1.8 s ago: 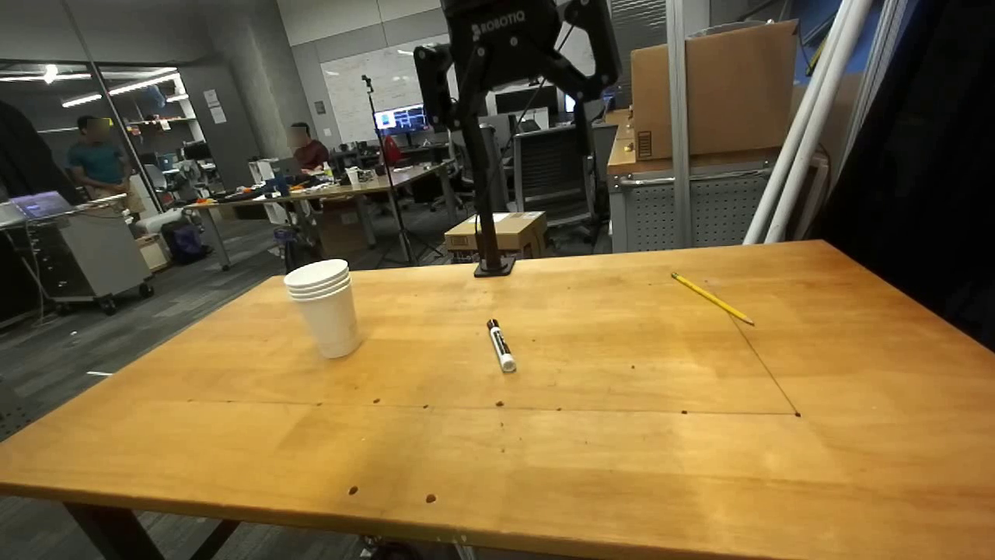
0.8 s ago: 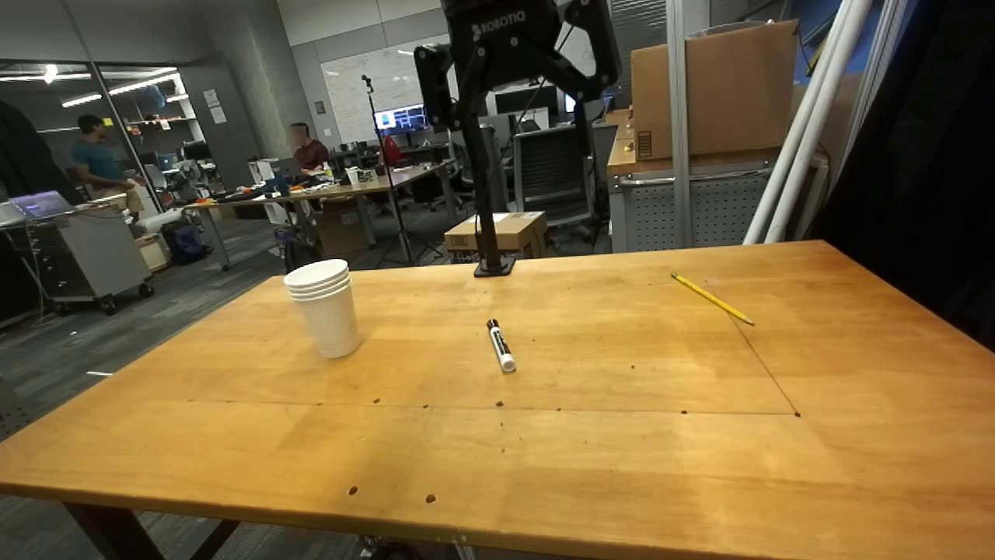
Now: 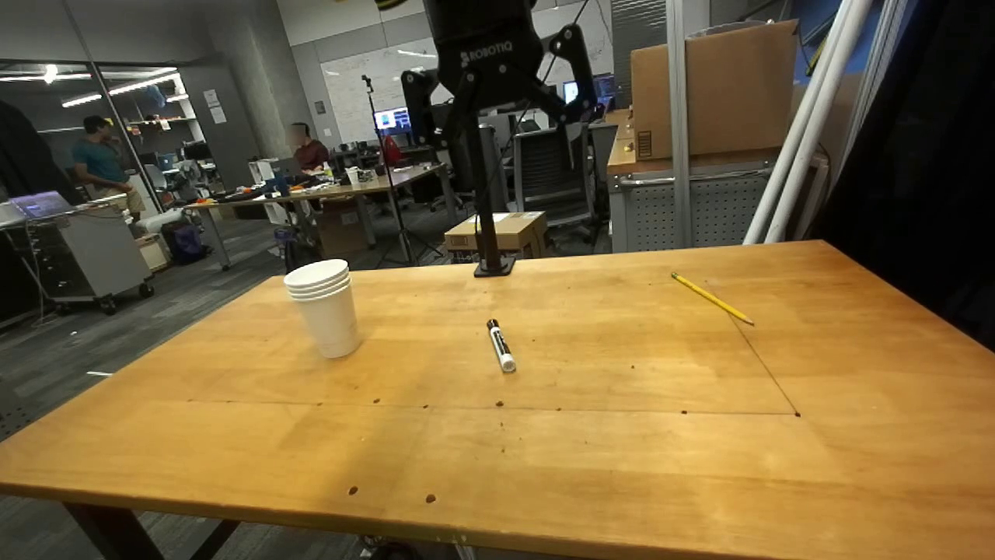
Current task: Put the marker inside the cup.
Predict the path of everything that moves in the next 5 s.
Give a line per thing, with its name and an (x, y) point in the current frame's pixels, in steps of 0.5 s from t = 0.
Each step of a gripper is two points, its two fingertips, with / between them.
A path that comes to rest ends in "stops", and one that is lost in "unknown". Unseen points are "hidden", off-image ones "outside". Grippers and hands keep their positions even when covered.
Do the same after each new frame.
gripper: (568, 169)/(473, 188) (550, 179)/(463, 198) (531, 197)/(456, 214) (515, 229)/(449, 245) (509, 262)/(448, 278) (529, 292)/(469, 310) (534, 316)/(475, 334) (524, 324)/(467, 341) (534, 329)/(480, 349) (521, 337)/(468, 359) (513, 347)/(485, 359)

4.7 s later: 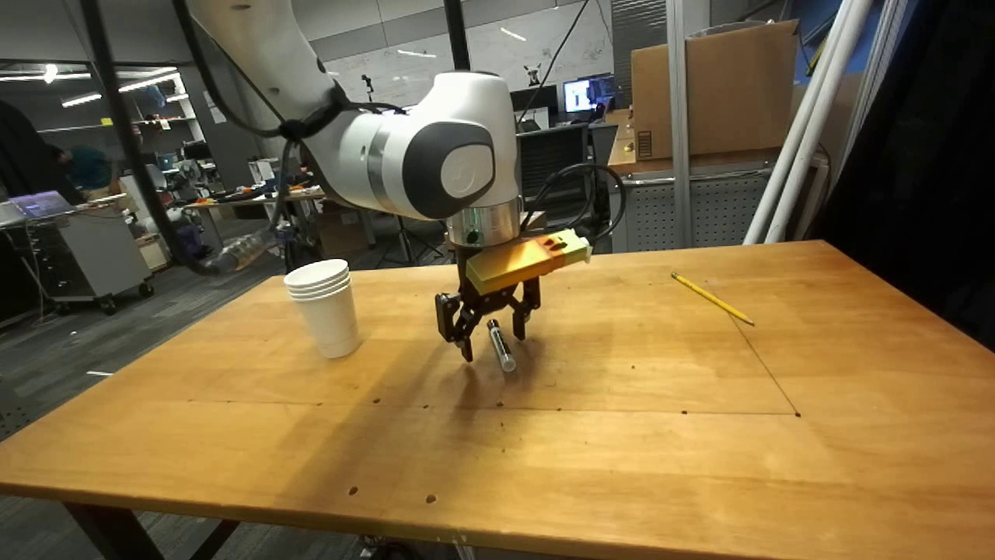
black and white marker: (501, 345) (513, 346) (525, 346) (536, 342) (525, 271) (483, 214) (401, 184) (327, 176) (286, 171) (269, 180) (278, 198)
gripper: (518, 340)/(469, 361) (510, 348)/(494, 356) (512, 354)/(505, 357) (536, 348)/(528, 351) (542, 280)/(533, 285) (491, 215)/(483, 220) (405, 189)/(397, 193) (319, 176)/(310, 178) (272, 160)/(263, 159) (274, 181)/(265, 178) (281, 204)/(273, 201)

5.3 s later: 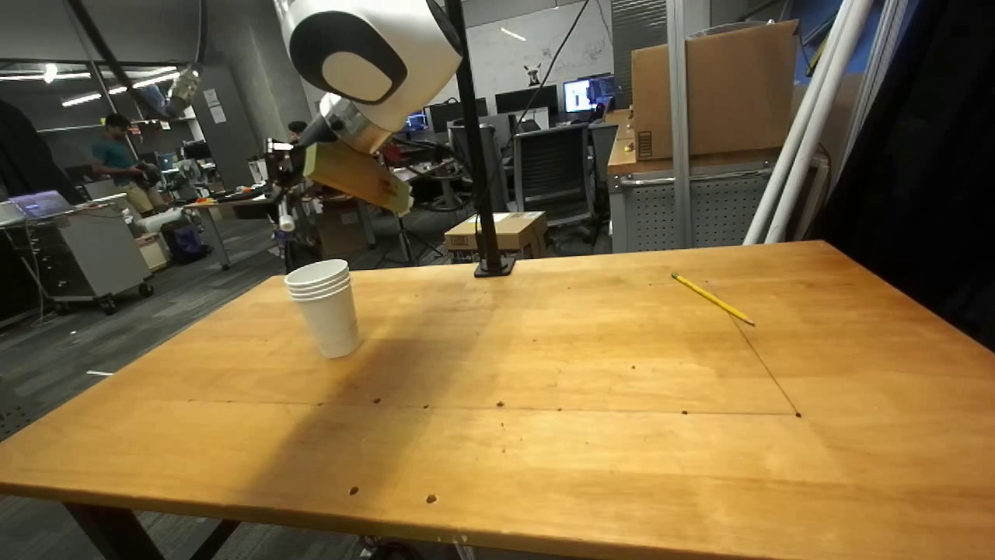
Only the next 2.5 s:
black and white marker: (283, 202) (284, 208) (281, 212) (305, 258) (331, 299) (333, 296)
gripper: (286, 207)/(278, 205) (287, 213)/(280, 211) (281, 216)/(274, 214) (292, 221)/(266, 213) (311, 219)/(262, 204) (330, 208)/(280, 193)

